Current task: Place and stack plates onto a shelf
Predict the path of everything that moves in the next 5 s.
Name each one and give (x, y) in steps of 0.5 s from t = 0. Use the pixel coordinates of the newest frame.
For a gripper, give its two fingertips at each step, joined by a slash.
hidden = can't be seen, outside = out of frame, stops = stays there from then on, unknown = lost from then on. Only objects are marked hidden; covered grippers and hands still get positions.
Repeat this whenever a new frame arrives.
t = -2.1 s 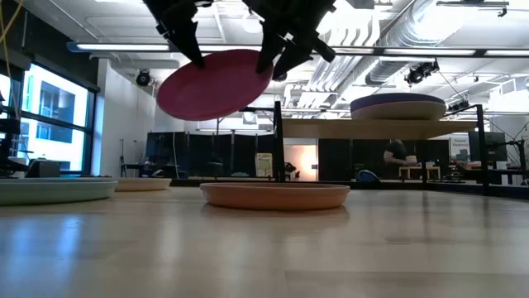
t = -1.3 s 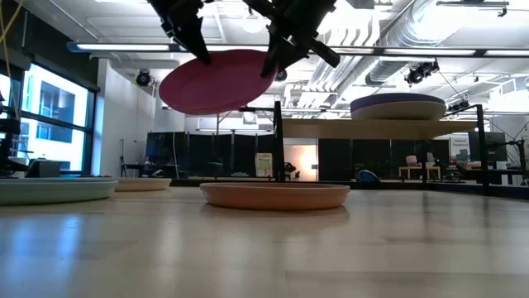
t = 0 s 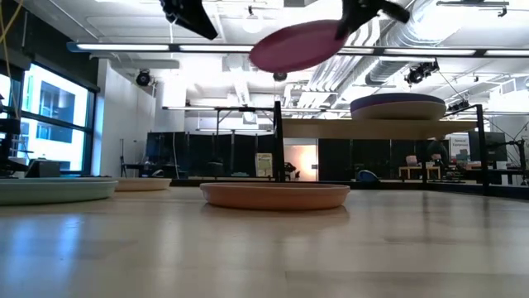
red plate: (298, 46) (352, 35) (394, 34) (408, 51) (403, 66) (399, 81) (398, 92) (398, 93) (399, 90) (396, 89) (396, 93)
robot's left gripper: (214, 38)/(216, 37) (209, 45)/(212, 45) (207, 49)/(210, 49) stops
robot's right gripper: (338, 41)/(338, 41) (389, 29)/(389, 29) (435, 19)/(435, 19) (443, 48)/(443, 48) (437, 80)/(437, 80) (429, 83)/(430, 84) (422, 91)/(428, 95) (415, 89)/(426, 96) (416, 80)/(428, 87) (411, 77)/(420, 84) (410, 81)/(424, 91)

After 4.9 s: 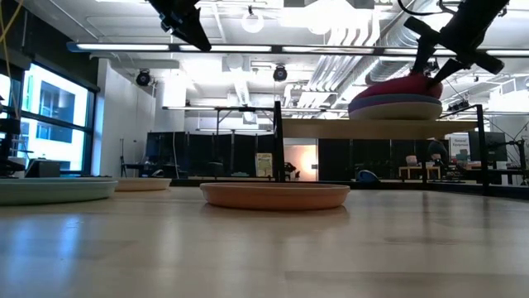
red plate: (396, 92) (395, 97) (395, 99) (395, 99) (394, 99) (394, 99) (402, 100) stops
robot's left gripper: (207, 50)/(210, 50) (206, 51)/(209, 51) (207, 51)/(210, 50) (206, 51)/(210, 50) (206, 51)/(210, 50) (206, 51)/(210, 50) (206, 51)/(209, 50) (195, 61)/(198, 60) (153, 114)/(155, 115) (134, 153)/(136, 154) (126, 170)/(129, 173)
robot's right gripper: (411, 82)/(423, 90) (400, 75)/(416, 87) (363, 65)/(377, 80) (330, 70)/(343, 86) (331, 68)/(347, 77) (333, 92)/(350, 96) (347, 101)/(364, 102) (327, 87)/(344, 93) (314, 70)/(330, 79) stops

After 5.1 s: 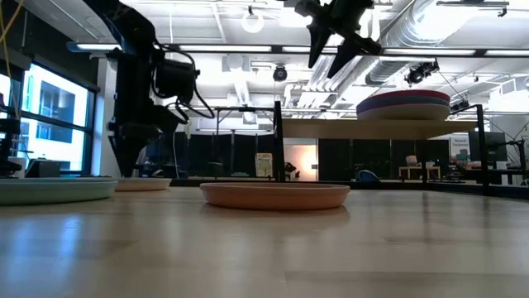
beige plate: (130, 184) (130, 184) (126, 184) (131, 162) (177, 101) (206, 97) (235, 94) (254, 90) (258, 87) (261, 85) (263, 85)
robot's left gripper: (126, 173)/(128, 176) (123, 187)/(124, 190) (121, 188)/(121, 188) (131, 162)/(131, 162) (170, 102)/(170, 102) (190, 84)/(190, 84) (209, 93)/(209, 93) (219, 104)/(219, 104) (224, 100)/(224, 100) (228, 97)/(228, 97) (231, 95)/(230, 96)
robot's right gripper: (311, 68)/(327, 77) (311, 69)/(327, 77) (311, 69)/(327, 77) (312, 70)/(328, 78) (303, 67)/(320, 75) (298, 52)/(312, 62) (299, 38)/(312, 48) (293, 60)/(307, 69) (285, 74)/(301, 83) (290, 81)/(298, 85) (293, 82)/(294, 82)

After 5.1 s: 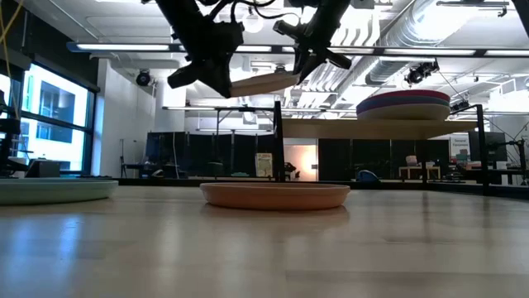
beige plate: (263, 85) (269, 81) (297, 87) (320, 95) (319, 105) stops
robot's left gripper: (231, 95)/(230, 96) (233, 91)/(230, 97) (224, 78)/(222, 85) (218, 81)/(216, 87) stops
robot's right gripper: (294, 82)/(294, 83) (303, 78)/(303, 78) (336, 78)/(336, 78) (350, 82)/(350, 82) (349, 101)/(349, 101) (352, 103)/(352, 103) (349, 103)/(350, 103) (350, 103)/(350, 103) (347, 102)/(347, 102) stops

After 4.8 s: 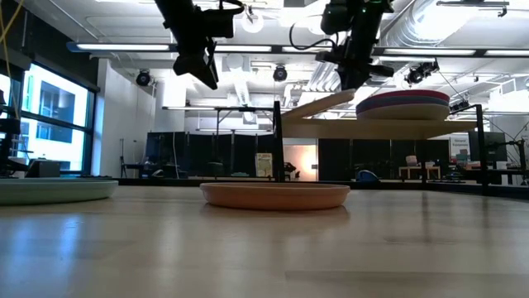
robot's left gripper: (217, 81)/(216, 87) (217, 81)/(216, 87) (217, 81)/(216, 87) (217, 81)/(216, 87) (217, 81)/(216, 87) (217, 81)/(216, 87) (218, 82)/(217, 88) (218, 82)/(217, 88) (218, 82)/(217, 88) (219, 82)/(218, 88) (230, 87)/(230, 85)
robot's right gripper: (344, 102)/(344, 102) (344, 102)/(344, 102) (346, 102)/(347, 102) (346, 102)/(346, 102) (345, 102)/(345, 102) (345, 103)/(347, 103) (340, 98)/(348, 101) (340, 72)/(347, 79) (355, 50)/(363, 57) (411, 3)/(415, 16) outside

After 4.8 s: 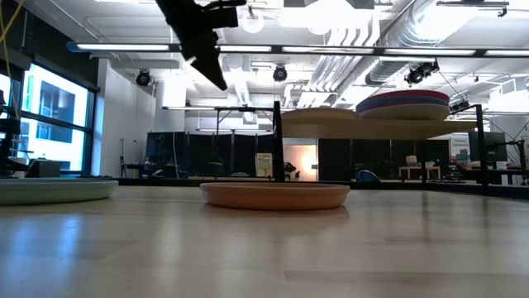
beige plate: hidden hidden hidden hidden hidden hidden hidden hidden hidden (517, 111) (450, 60)
robot's left gripper: (224, 86)/(225, 89) (230, 87)/(232, 82) (218, 93)/(220, 89) (215, 94)/(218, 90) (215, 95)/(217, 90) (215, 92)/(217, 87) (215, 92)/(217, 87) (215, 92)/(217, 87) (214, 93)/(216, 88) (207, 96)/(209, 91) (204, 97)/(206, 93)
robot's right gripper: outside outside/(506, 18) outside outside outside outside outside outside outside outside (458, 41)/(458, 41)

